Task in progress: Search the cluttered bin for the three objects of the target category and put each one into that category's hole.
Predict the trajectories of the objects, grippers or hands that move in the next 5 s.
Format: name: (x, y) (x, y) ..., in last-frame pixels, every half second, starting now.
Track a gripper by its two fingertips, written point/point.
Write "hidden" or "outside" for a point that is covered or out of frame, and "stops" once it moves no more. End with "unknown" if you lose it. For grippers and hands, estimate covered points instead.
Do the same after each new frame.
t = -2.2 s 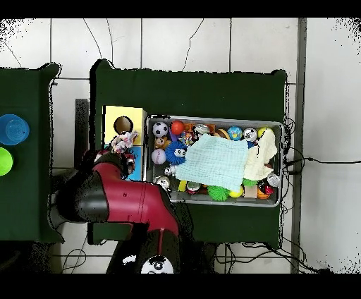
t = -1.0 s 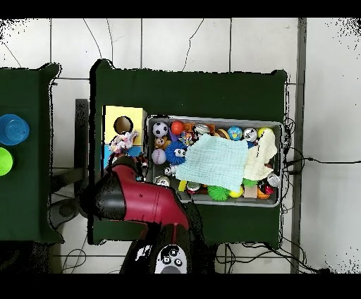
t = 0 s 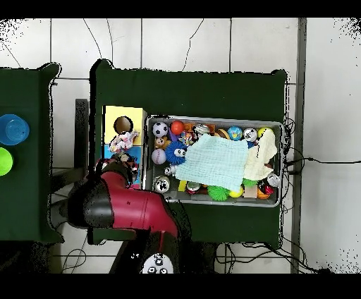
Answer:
gripper: (122, 154)/(134, 156) (110, 166)/(123, 167) (113, 165)/(126, 166) (115, 158)/(128, 160) (116, 150)/(129, 151) (121, 150)/(124, 150) (123, 149)/(123, 149) (118, 147)/(131, 149) (120, 146)/(133, 148) (120, 144)/(132, 146) (118, 138)/(131, 141)

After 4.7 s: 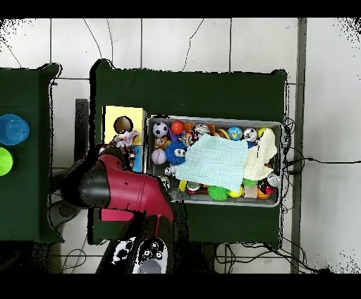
multicolored braided rope toy: (125, 140) (125, 135) (125, 128) (124, 121) stops
gripper: (120, 143)/(132, 145) (118, 137)/(131, 139) (116, 127)/(128, 129) (114, 121)/(127, 123) (114, 120)/(127, 122) (115, 119)/(128, 121) (123, 112)/(135, 115) (128, 106)/(140, 109) (132, 109)/(132, 109) (129, 109)/(129, 109) (117, 117)/(117, 117)

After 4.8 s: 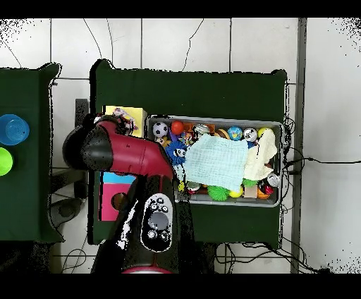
gripper: (118, 116)/(118, 116) (102, 128)/(102, 128) (105, 128)/(105, 128) (107, 129)/(107, 129) (110, 131)/(110, 131) (116, 129)/(116, 129) (119, 127)/(119, 127) (126, 129)/(126, 129) (134, 131)/(134, 131) stops

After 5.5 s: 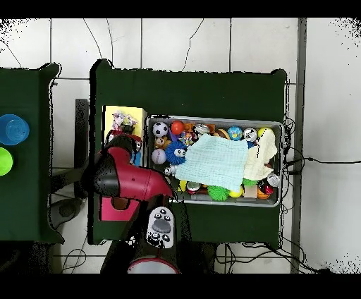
multicolored braided rope toy: (124, 122) (121, 124) (118, 124) stops
gripper: (132, 126)/(132, 126) (126, 128)/(126, 128) (124, 127)/(124, 127) (125, 124)/(125, 124) (125, 122)/(125, 122) (124, 125)/(124, 125) (122, 133)/(122, 133) (116, 147)/(116, 147) (115, 146)/(115, 146) (104, 151)/(104, 151) (98, 149)/(98, 149)

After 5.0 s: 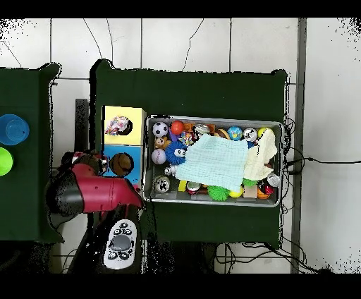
gripper: (98, 149)/(98, 149) (98, 143)/(98, 143) (100, 141)/(100, 141) (104, 134)/(104, 134) (103, 136)/(103, 136) (106, 136)/(106, 136) (110, 138)/(110, 138) (120, 139)/(120, 139) (119, 140)/(119, 140) (108, 148)/(108, 148) (102, 156)/(102, 156)

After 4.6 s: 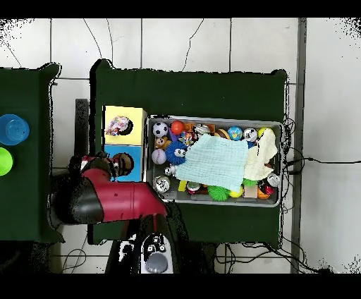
gripper: (107, 150)/(107, 150) (102, 154)/(102, 154) (104, 125)/(104, 125) (106, 109)/(106, 109) (119, 101)/(119, 101) (125, 98)/(125, 98) (125, 103)/(125, 103) (121, 103)/(121, 103) (125, 106)/(125, 106) (132, 108)/(132, 108) (137, 109)/(137, 109)

